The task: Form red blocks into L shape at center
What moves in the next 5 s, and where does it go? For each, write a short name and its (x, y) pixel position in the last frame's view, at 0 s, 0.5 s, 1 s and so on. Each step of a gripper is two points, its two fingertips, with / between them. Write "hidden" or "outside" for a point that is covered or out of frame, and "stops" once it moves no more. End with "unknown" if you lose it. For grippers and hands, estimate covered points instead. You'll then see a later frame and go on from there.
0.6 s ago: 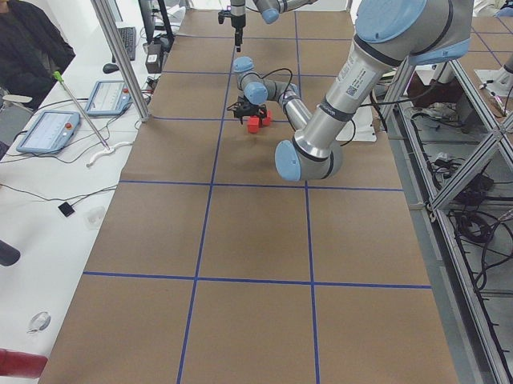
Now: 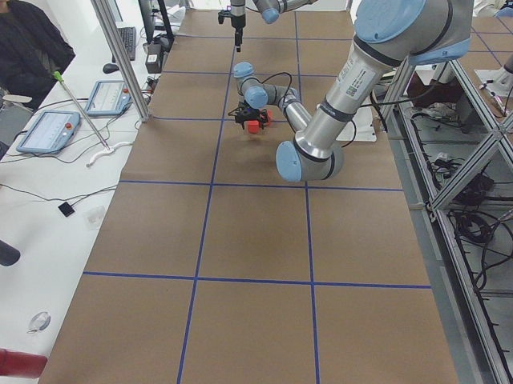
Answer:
robot's left gripper: (262, 129)/(245, 129) (263, 129)/(246, 129) (264, 131)/(247, 131) (266, 131)/(248, 131) (268, 131)/(251, 132) (270, 131)/(253, 131) (271, 130)/(254, 130) (272, 129)/(255, 130) (275, 132)/(257, 131) (278, 140)/(261, 135) (272, 158)/(258, 146)
robot's right gripper: (239, 52)/(241, 45) (239, 52)/(241, 45) (239, 52)/(241, 45) (239, 52)/(241, 45) (239, 52)/(241, 45) (239, 52)/(241, 45) (239, 52)/(241, 44) (239, 52)/(241, 44) (239, 52)/(241, 44) (238, 49)/(240, 41) (234, 38)/(235, 31)

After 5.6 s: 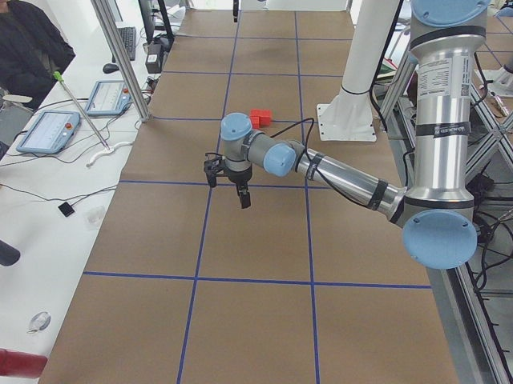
robot's left gripper: (244, 208)/(239, 187) (227, 259)/(229, 233) (226, 269)/(230, 241) (225, 265)/(229, 238) (227, 267)/(230, 239) (233, 267)/(236, 239) (234, 266)/(237, 238) (231, 268)/(234, 240) stops
robot's right gripper: (237, 22)/(237, 15) (237, 14)/(238, 7) (239, 10)/(240, 3) (241, 10)/(241, 4) stops

